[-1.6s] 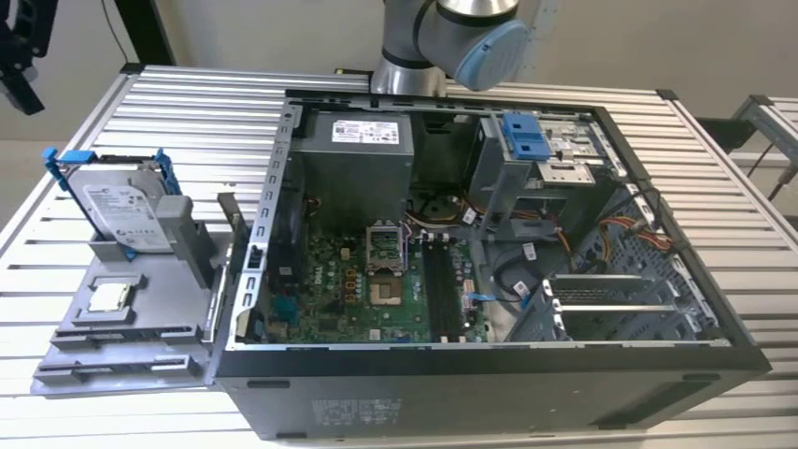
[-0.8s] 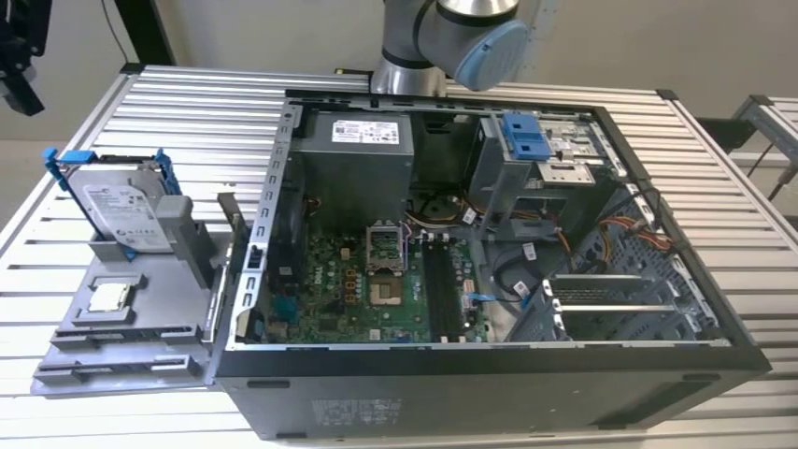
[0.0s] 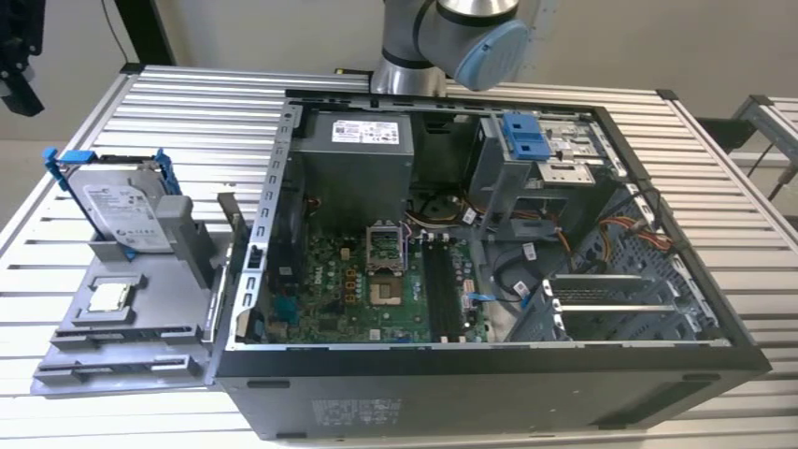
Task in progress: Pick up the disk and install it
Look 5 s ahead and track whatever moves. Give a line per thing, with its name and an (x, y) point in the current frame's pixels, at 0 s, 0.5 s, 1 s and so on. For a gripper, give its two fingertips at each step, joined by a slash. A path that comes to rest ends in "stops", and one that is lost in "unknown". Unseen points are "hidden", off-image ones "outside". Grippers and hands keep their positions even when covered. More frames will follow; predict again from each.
gripper: (27, 117)/(27, 117) (27, 117)/(27, 117) (27, 117)/(27, 117) (27, 117)/(27, 117) (27, 117)/(27, 117) (27, 118)/(27, 118) (27, 118)/(27, 118) (27, 119)/(27, 119) (30, 121)/(30, 121) (37, 123)/(37, 123) (42, 126)/(42, 126)

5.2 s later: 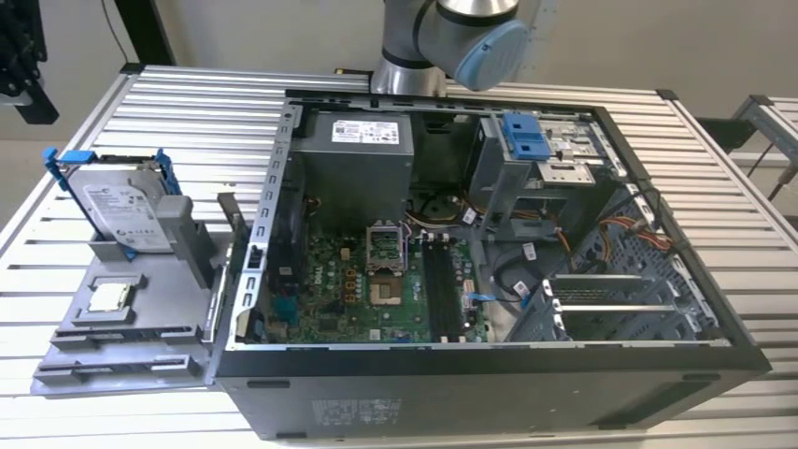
gripper: (43, 126)/(43, 126) (45, 128)/(45, 128) (45, 128)/(45, 128) (45, 128)/(45, 128) (45, 128)/(45, 128) (55, 89)/(16, 148) (55, 89)/(16, 148) (55, 89)/(16, 148) (57, 91)/(18, 150) (61, 98)/(25, 157) (64, 102)/(30, 161)

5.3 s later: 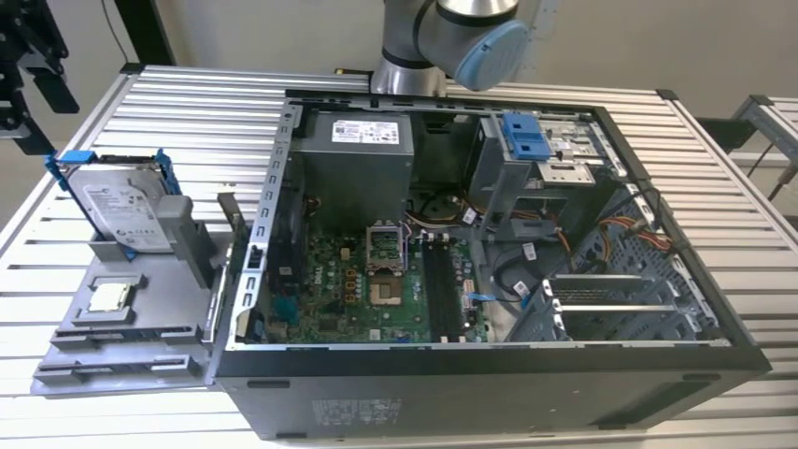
gripper: (64, 102)/(30, 161) (70, 99)/(38, 156) (75, 103)/(45, 159) (78, 109)/(48, 165) (78, 109)/(48, 165) (79, 110)/(49, 166) stops

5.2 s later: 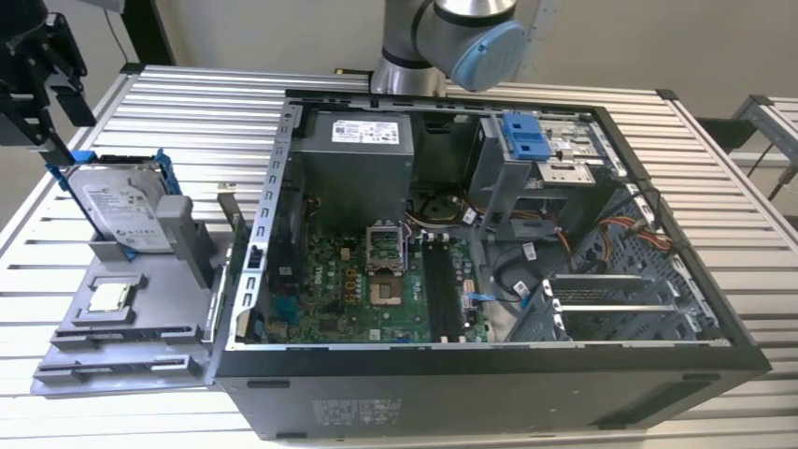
gripper: (81, 116)/(52, 172) (82, 116)/(53, 172) (83, 119)/(54, 174) (86, 124)/(58, 180) (88, 131)/(61, 187) (91, 137)/(65, 193) (93, 142)/(67, 198) stops

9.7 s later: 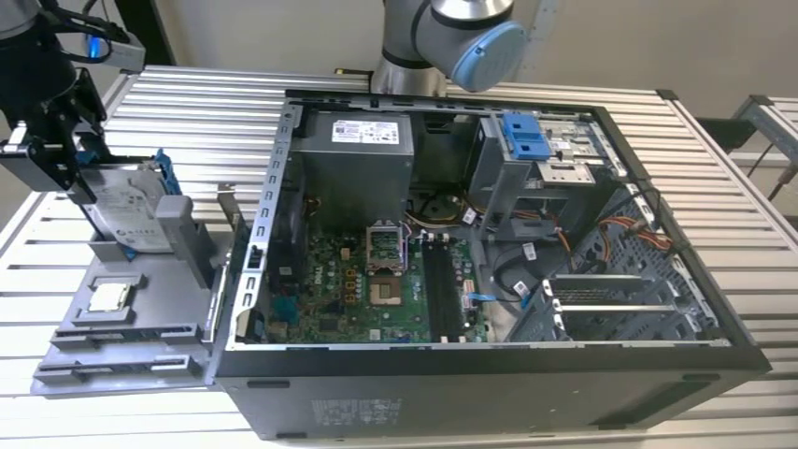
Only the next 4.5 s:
gripper: (100, 156)/(76, 211) (94, 190)/(94, 190) stops

